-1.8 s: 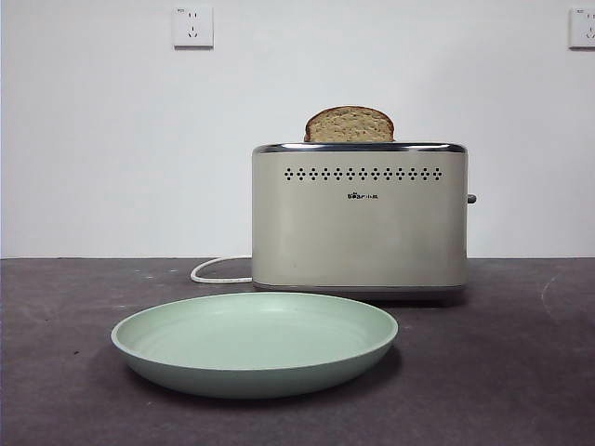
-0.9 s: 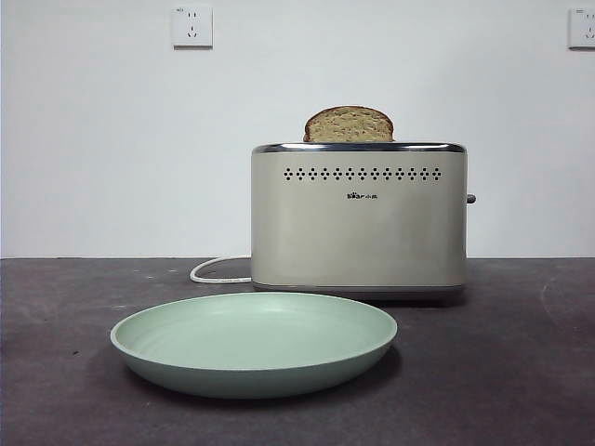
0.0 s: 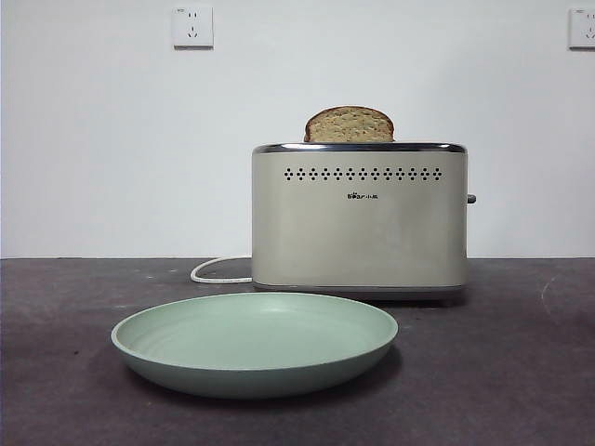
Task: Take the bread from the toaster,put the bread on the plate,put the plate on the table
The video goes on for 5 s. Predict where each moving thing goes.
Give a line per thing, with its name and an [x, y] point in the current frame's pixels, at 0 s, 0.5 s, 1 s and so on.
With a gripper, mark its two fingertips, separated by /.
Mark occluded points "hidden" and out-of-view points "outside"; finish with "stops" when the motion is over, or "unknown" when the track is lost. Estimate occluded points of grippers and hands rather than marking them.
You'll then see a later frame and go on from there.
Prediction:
slice of bread: [350, 164] [350, 164] [350, 164] [350, 164] [350, 164] [350, 164] [350, 164] [350, 164] [350, 161] [353, 132] [356, 98]
left gripper: outside outside outside outside outside [320, 52]/[283, 68] [349, 115]/[315, 116] [342, 129]/[317, 126] [333, 125]/[326, 123] [335, 96]/[329, 95] [337, 62]/[331, 61]

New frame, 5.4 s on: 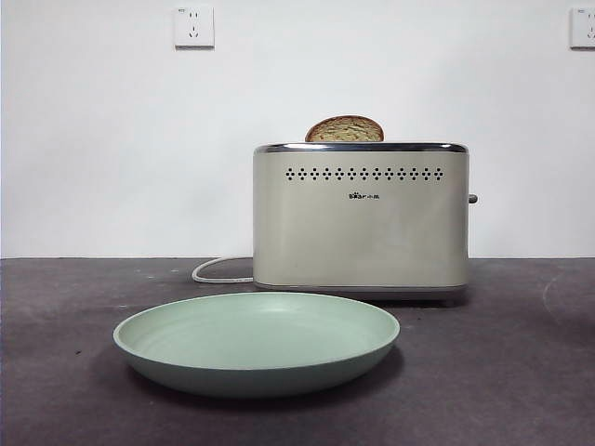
slice of bread: hidden hidden hidden [54, 12] [98, 19] [219, 61] [264, 119] [294, 130] [364, 149] [456, 251] [456, 333]
light green plate: [255, 343] [255, 343] [255, 343] [247, 343] [240, 264] [262, 144] [269, 146] [289, 143] [361, 160] [457, 255] [456, 338]
left gripper: outside outside outside outside outside [209, 15]/[193, 33] [226, 41]/[192, 90] outside outside outside outside
right gripper: outside [481, 66]/[557, 143] [382, 209]/[451, 254] [348, 316]/[391, 335] [353, 254]/[366, 256] [379, 136]/[391, 137] [391, 132]/[403, 132] [410, 128]/[423, 130] [469, 148]/[482, 150] [546, 241]/[559, 245] [537, 325]/[564, 332]

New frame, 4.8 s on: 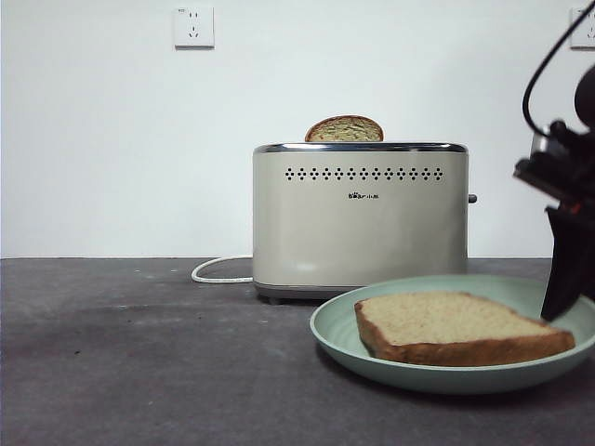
light green plate: [459, 333] [452, 346] stops
right gripper: [546, 320]/[560, 324] [523, 329]/[571, 342] [522, 106]/[589, 169] outside outside outside outside outside outside outside outside

